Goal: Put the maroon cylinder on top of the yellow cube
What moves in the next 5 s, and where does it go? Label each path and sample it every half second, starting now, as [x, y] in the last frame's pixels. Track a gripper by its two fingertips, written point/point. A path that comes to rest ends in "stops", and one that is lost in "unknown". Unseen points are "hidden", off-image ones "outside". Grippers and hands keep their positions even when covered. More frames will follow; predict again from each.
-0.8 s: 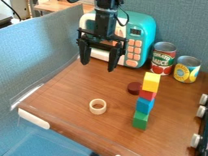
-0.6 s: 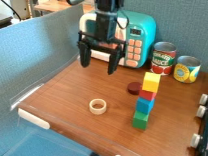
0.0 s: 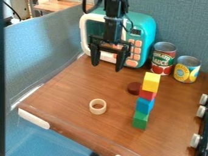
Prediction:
maroon cylinder: [135, 88] [135, 88] [134, 88] [134, 87] [133, 87] [130, 87] [124, 65] [123, 43] [134, 43] [146, 43] [150, 57]
black robot gripper: [95, 65]/[118, 71] [103, 73]/[124, 78] [110, 80]/[131, 85] [117, 86]/[137, 91] [120, 88]/[140, 93] [119, 89]/[137, 92] [113, 67]/[132, 70] [110, 45]/[131, 48] [121, 45]/[143, 49] [132, 44]/[156, 49] [136, 57]/[159, 64]

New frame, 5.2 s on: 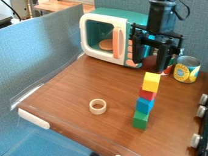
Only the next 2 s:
maroon cylinder: [151, 64] [153, 66] [151, 69] [150, 70] [151, 71]
black robot gripper: [137, 63]/[159, 71] [139, 65]/[161, 73] [137, 67]/[158, 76] [136, 68]/[156, 77] [137, 69]/[157, 78]

